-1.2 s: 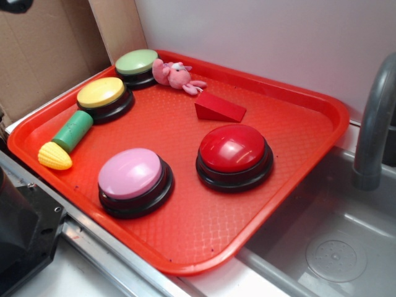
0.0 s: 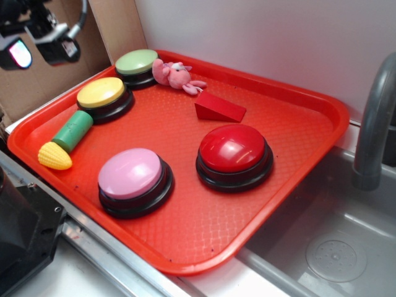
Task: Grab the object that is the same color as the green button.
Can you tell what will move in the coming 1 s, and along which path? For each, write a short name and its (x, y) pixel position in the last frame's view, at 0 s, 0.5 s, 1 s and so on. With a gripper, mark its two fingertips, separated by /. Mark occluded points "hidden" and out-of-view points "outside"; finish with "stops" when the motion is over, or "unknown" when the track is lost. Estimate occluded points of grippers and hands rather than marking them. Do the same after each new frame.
robot's right gripper: (32, 67)/(69, 61) (50, 109)/(89, 109) (60, 138)/(95, 140)

